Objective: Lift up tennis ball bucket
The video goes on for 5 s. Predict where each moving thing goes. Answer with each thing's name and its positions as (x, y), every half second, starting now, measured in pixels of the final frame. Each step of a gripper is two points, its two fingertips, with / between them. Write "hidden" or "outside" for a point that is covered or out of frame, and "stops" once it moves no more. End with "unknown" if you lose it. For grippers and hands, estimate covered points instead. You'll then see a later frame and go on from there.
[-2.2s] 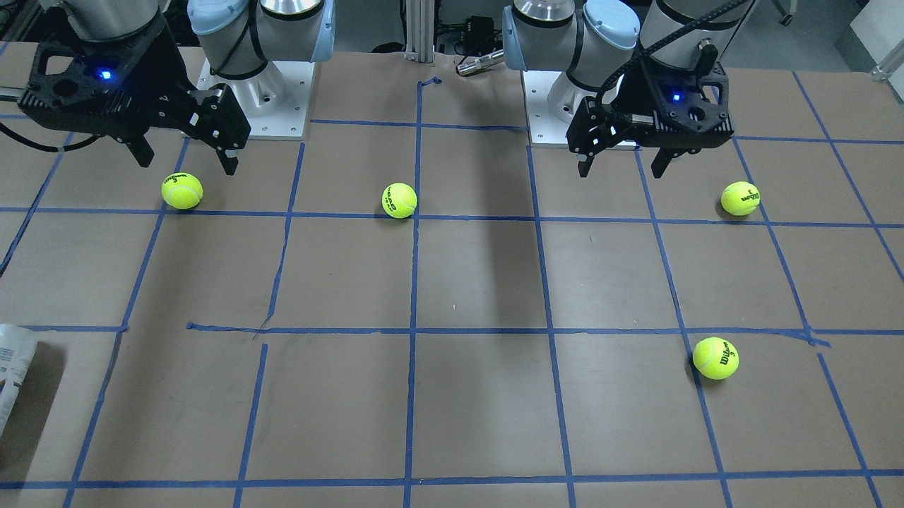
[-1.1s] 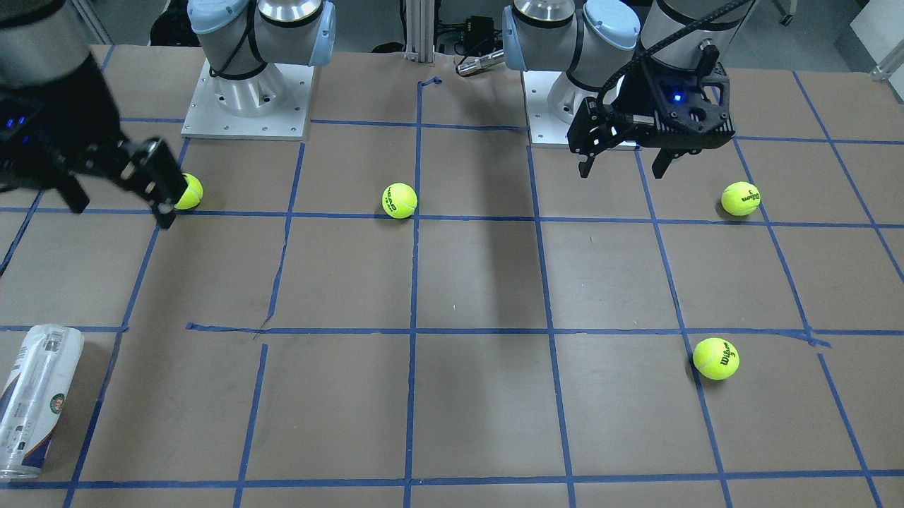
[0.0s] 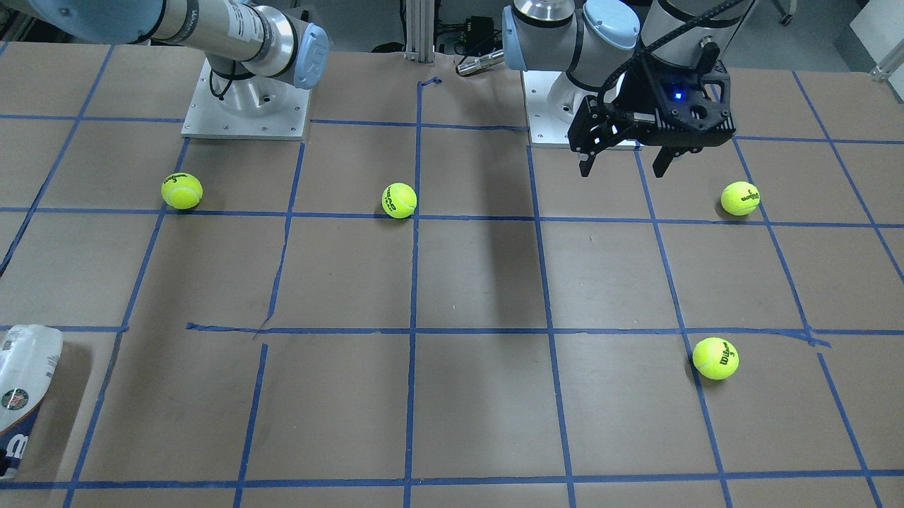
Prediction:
clear tennis ball can with white label: (18, 401) (18, 400) (17, 400) (17, 399) (24, 399) (101, 398) (184, 395) (278, 391) (371, 388) (436, 388) (441, 397)
robot's left gripper: (653, 174)/(586, 173) (656, 173)/(589, 173) (661, 173)/(594, 173) (664, 172)/(596, 173) (665, 173)/(597, 173) (700, 171)/(631, 174) (725, 170)/(657, 176) (728, 170)/(659, 176) (729, 170)/(660, 176) (736, 177)/(669, 184) (745, 185)/(679, 193)
robot's right gripper: (6, 470)/outside (16, 465)/outside (25, 466)/outside (28, 472)/outside (11, 482)/outside (104, 491)/(40, 506) (319, 441)/(269, 480) (452, 399)/(436, 449) (505, 365)/(508, 408) (508, 370)/(517, 408) (506, 370)/(514, 416)

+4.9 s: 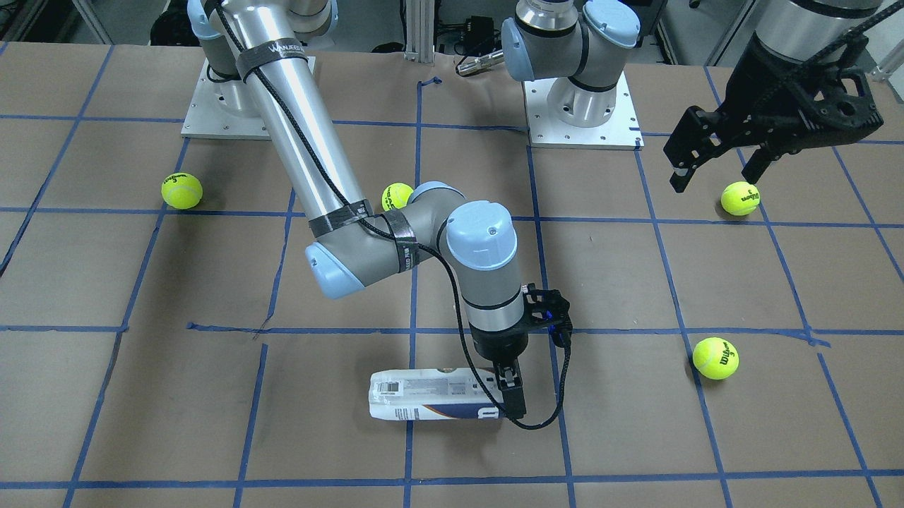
clear tennis ball can with white label: (439, 395) (446, 404) (450, 410) (448, 408) (447, 405) (446, 405) (444, 404) (454, 405) (496, 412) (538, 419) (530, 416)
robot's left gripper: (744, 182)/(678, 190) (739, 201)/(674, 207) (697, 249)/(640, 251) (633, 302)/(587, 301) (590, 363)/(548, 362) (542, 395)/(502, 394) (517, 396)/(478, 394) (494, 395)/(470, 393) (507, 412)/(499, 414) (546, 410)/(543, 411) (533, 398)/(529, 398)
robot's right gripper: (508, 370)/(517, 412) (453, 396)/(443, 454) (281, 380)/(216, 442) (205, 262)/(114, 306) (185, 204)/(90, 217) (220, 161)/(135, 162) (219, 150)/(137, 145) (219, 152)/(138, 147) (231, 170)/(155, 166) (214, 179)/(133, 172) (213, 181)/(132, 174)

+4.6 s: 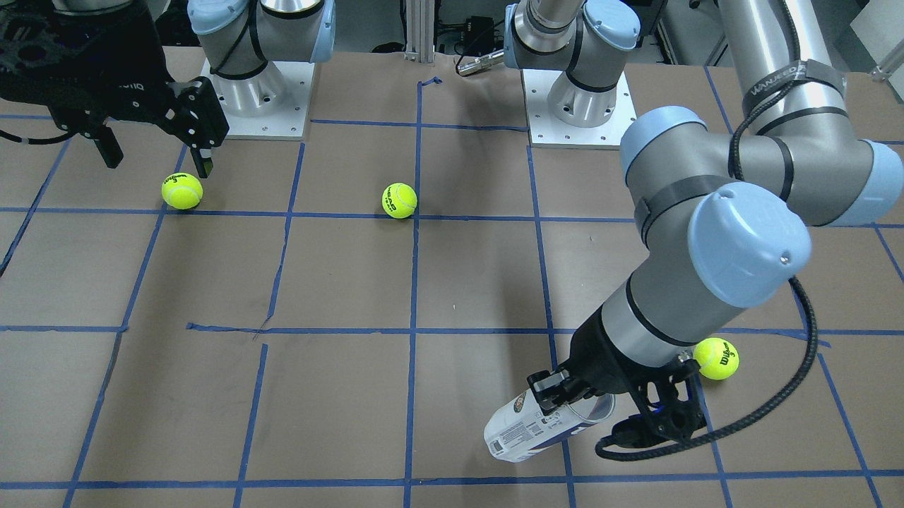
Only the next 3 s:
clear tennis ball can with white label: (548, 421) (524, 414) (516, 405) (511, 395) (507, 387) stops
robot's left gripper: (547, 406)/(544, 407) (524, 395)/(520, 395) (504, 383)/(501, 383) (501, 371)/(486, 369) (533, 353)/(469, 344) (621, 291)/(544, 287) (672, 240)/(599, 242)
robot's right gripper: (206, 174)/(123, 166) (218, 187)/(139, 181) (233, 195)/(157, 190) (237, 199)/(163, 194) (229, 192)/(153, 187) (232, 186)/(155, 182) (225, 180)/(147, 174)

